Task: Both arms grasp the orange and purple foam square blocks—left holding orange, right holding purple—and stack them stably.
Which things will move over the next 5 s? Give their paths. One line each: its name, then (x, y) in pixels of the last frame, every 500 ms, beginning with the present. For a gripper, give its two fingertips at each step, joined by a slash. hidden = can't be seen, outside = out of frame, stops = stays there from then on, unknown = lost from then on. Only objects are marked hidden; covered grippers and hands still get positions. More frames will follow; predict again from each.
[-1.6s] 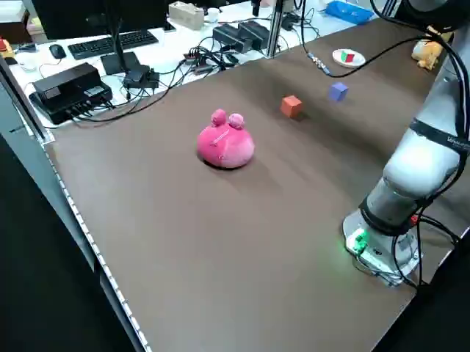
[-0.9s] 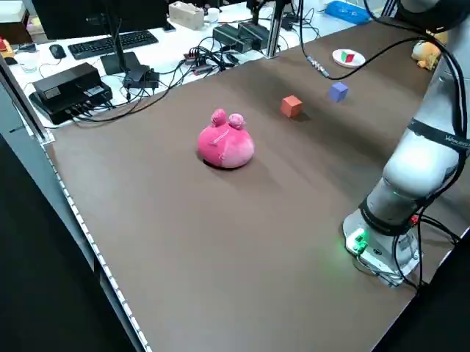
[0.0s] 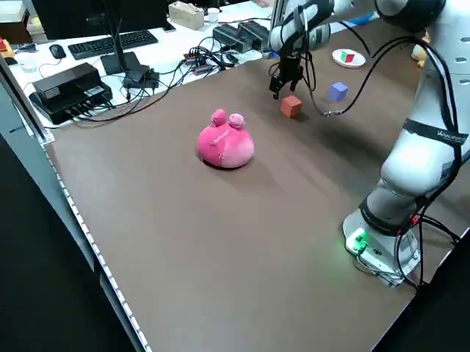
left gripper: (275, 99)/(292, 91) (272, 100)/(291, 93) (268, 101)/(290, 96) (270, 101)/(292, 96) (275, 99)/(295, 95) (280, 96)/(299, 94) (283, 93)/(301, 94) (287, 90)/(304, 94) (292, 91)/(309, 97) (291, 93)/(308, 99) (290, 95)/(307, 102)
right gripper: outside outside (364, 44)/(380, 41) (359, 49)/(376, 47) (350, 56)/(368, 57) (342, 64)/(360, 68) (337, 73)/(354, 80) (333, 81)/(350, 90) (333, 85)/(350, 94) (332, 84)/(347, 92) (330, 83)/(345, 91)

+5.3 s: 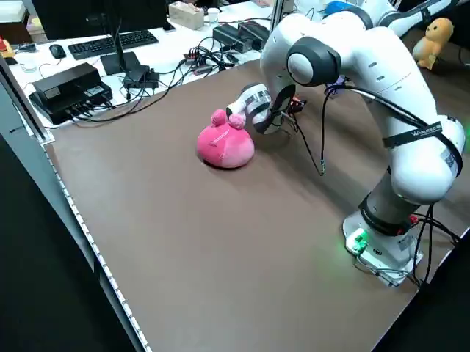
orange foam block: (292, 106) (292, 106) (293, 106) (294, 106) (294, 105) (305, 99) (324, 90) (335, 87) (333, 91) stops
left gripper: (289, 97)/(306, 103) (288, 100)/(305, 106) (288, 102)/(304, 109) (288, 102)/(303, 110) (289, 101)/(303, 109) (299, 95)/(313, 102) (318, 87)/(332, 93) (329, 84)/(344, 90) (327, 87)/(342, 93) stops
right gripper: (330, 83)/(344, 89) (329, 81)/(343, 87) (328, 79)/(342, 85) (327, 76)/(341, 82) (330, 70)/(344, 76) (338, 62)/(352, 68) (342, 59)/(356, 65) (341, 62)/(355, 68) (338, 67)/(351, 73) (333, 73)/(347, 79) (331, 76)/(345, 82)

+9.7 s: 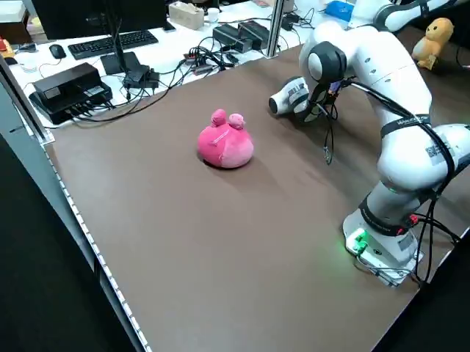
left gripper: (323, 88)/(338, 95) (319, 87)/(336, 96) (314, 87)/(331, 96) (309, 87)/(326, 95) (303, 87)/(320, 95) (295, 81)/(312, 87) (287, 74)/(304, 79) (284, 67)/(303, 66) (272, 64)/(294, 61) (264, 51)/(288, 48) (268, 25)/(291, 21)
right gripper: (328, 78)/(342, 84) (327, 77)/(342, 83) (327, 76)/(342, 83) (326, 76)/(343, 82) (326, 75)/(344, 82) (328, 73)/(345, 80) (330, 71)/(347, 77) (332, 69)/(349, 76) (338, 56)/(357, 60) (342, 46)/(363, 47) outside

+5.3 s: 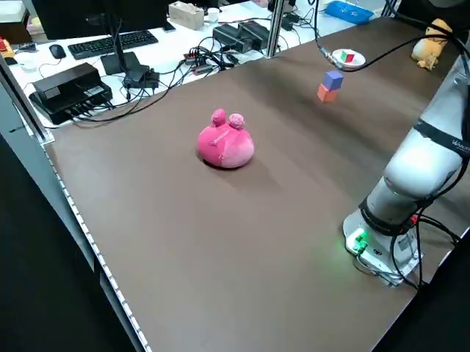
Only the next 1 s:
left gripper: (270, 12)/(293, 7) (265, 15)/(289, 10) (261, 18)/(284, 13)

